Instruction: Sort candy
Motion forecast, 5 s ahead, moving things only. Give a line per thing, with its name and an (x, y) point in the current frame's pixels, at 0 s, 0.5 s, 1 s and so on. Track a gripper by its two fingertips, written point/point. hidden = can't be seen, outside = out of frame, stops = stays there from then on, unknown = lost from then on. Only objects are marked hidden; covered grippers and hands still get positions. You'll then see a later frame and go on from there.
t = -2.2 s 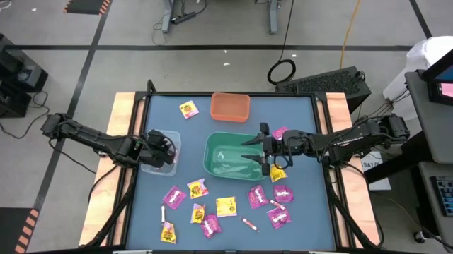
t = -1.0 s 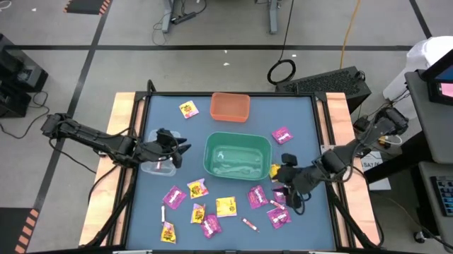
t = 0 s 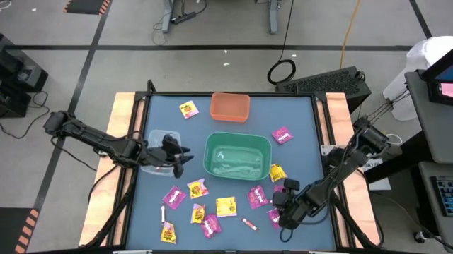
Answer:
pink and white candy roll: (277, 205) (276, 205) (275, 205) (241, 194) (223, 175) (225, 168) (228, 168) (229, 177) (230, 180) (228, 169) (227, 159)
robot's left gripper: (191, 150)/(193, 157) (191, 151)/(193, 158) (192, 152)/(194, 158) (200, 161)/(200, 170) (201, 168)/(200, 177) stops
robot's right gripper: (278, 210)/(279, 201) (279, 209)/(280, 204) (276, 207)/(276, 205) (241, 194)/(242, 192) (218, 178)/(218, 176) (229, 165)/(229, 162) (228, 167)/(228, 165) (229, 178)/(229, 176) (230, 182)/(230, 180) (228, 169)/(228, 167) (226, 160)/(227, 158)

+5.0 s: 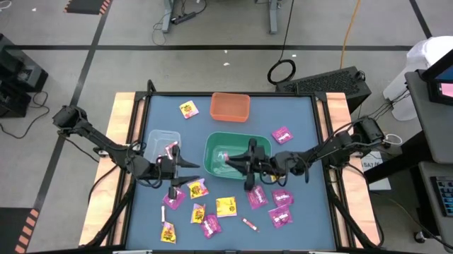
pink and white candy roll: (227, 159) (221, 161) (215, 163) (209, 165) (208, 165) (207, 165) (207, 166) (209, 173) (212, 186) (218, 196) (219, 194)
robot's left gripper: (200, 167)/(200, 177) (203, 162)/(203, 171) (210, 155)/(210, 164) (214, 160)/(213, 170) (214, 161)/(213, 171) (214, 163)/(214, 169) (214, 165)/(214, 169) (211, 164)/(211, 169) (208, 163)/(207, 167) (199, 168)/(199, 171) (200, 181)/(200, 185)
robot's right gripper: (226, 160)/(227, 158) (226, 160)/(226, 158) (221, 164)/(222, 162) (209, 166)/(210, 164) (208, 165)/(208, 163) (208, 165)/(208, 163) (208, 164)/(209, 162) (209, 166)/(212, 156) (209, 170)/(212, 157) (214, 183)/(215, 169) (228, 214)/(226, 200)

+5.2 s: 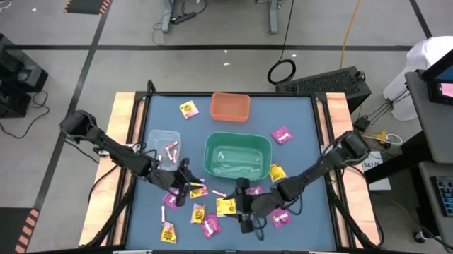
robot's left gripper: (203, 184)/(203, 187) (203, 188)/(203, 192) (203, 188)/(203, 192) (203, 188)/(203, 192) (203, 188)/(203, 192) (207, 192)/(206, 195) (208, 187)/(205, 200) (207, 188)/(205, 201) (211, 193)/(209, 202) (211, 197)/(210, 199) (209, 195)/(209, 198)
robot's right gripper: (224, 214)/(223, 201) (217, 207)/(219, 196) (217, 199)/(220, 191) (219, 199)/(222, 192) (220, 196)/(220, 194) (218, 198)/(218, 196) (217, 196)/(217, 195) (215, 197)/(215, 195) (215, 196)/(215, 194) (215, 196)/(215, 195) (219, 199)/(221, 190)

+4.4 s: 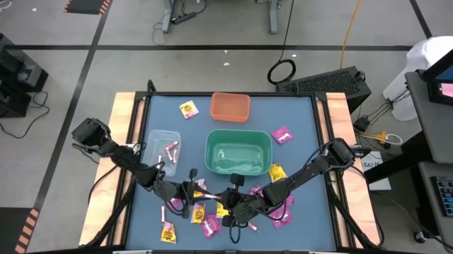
pink and white candy roll: (213, 197) (212, 196) (202, 186) (193, 186) (189, 164) (185, 141) (180, 137) (180, 145) (165, 145) hidden hidden
robot's left gripper: (211, 196)/(210, 200) (211, 196)/(210, 200) (199, 182)/(198, 185) (192, 180)/(192, 184) (190, 189)/(190, 192) (180, 137)/(182, 140) (187, 147)/(188, 150) (178, 144)/(179, 146) (160, 144)/(162, 146) (164, 143)/(169, 150) (185, 150)/(189, 158)
robot's right gripper: (215, 196)/(215, 194) (217, 199)/(219, 192) (227, 207)/(228, 196) (226, 212)/(227, 202) (226, 212)/(227, 202) (227, 213)/(228, 203) (226, 213)/(228, 203) (226, 213)/(228, 203) (226, 213)/(228, 203) (239, 237)/(236, 227) (253, 236)/(253, 225)

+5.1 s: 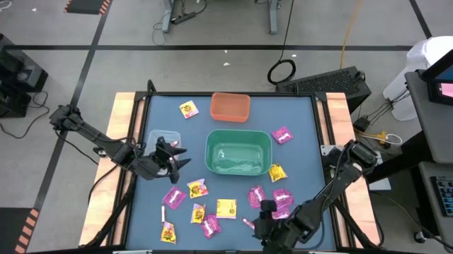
pink and white candy roll: (251, 225) (251, 225) (250, 225) (249, 224) (245, 213) (238, 196) (234, 192) (235, 191) (233, 191) (231, 190) (228, 186)
robot's left gripper: (187, 151)/(191, 160) (190, 153)/(194, 163) (192, 153)/(195, 163) (192, 153)/(195, 163) (198, 160)/(200, 170) (206, 171)/(206, 182) stops
robot's right gripper: (253, 235)/(253, 224) (249, 231)/(251, 219) (251, 228)/(252, 222) (252, 226)/(253, 224) (244, 212)/(244, 210) (238, 196)/(238, 194) (234, 191)/(234, 189) (234, 191)/(234, 189) (234, 191)/(234, 189) (233, 192)/(233, 189) (229, 188)/(230, 185)

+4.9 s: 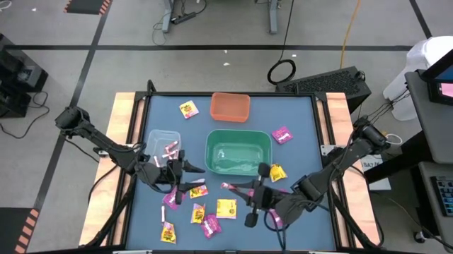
pink and white candy roll: (229, 186) (225, 186) (216, 185) (210, 184) (208, 185) (209, 187) (210, 188) (188, 156) (166, 142) (164, 144) (162, 145)
robot's left gripper: (205, 173)/(205, 184) (205, 175)/(204, 187) (209, 184)/(206, 197) (210, 180)/(207, 194) (210, 184)/(208, 194) (210, 188)/(210, 191) (209, 188)/(209, 191) (191, 154)/(192, 157) (169, 137)/(171, 140) (167, 138)/(169, 140) (167, 144)/(170, 147)
robot's right gripper: (231, 188)/(231, 185) (227, 187)/(228, 184) (219, 187)/(220, 185) (211, 187)/(212, 184) (211, 185)/(211, 183) (211, 186)/(211, 184) (214, 191)/(217, 180) (217, 193)/(220, 181) (221, 202)/(222, 190) stops

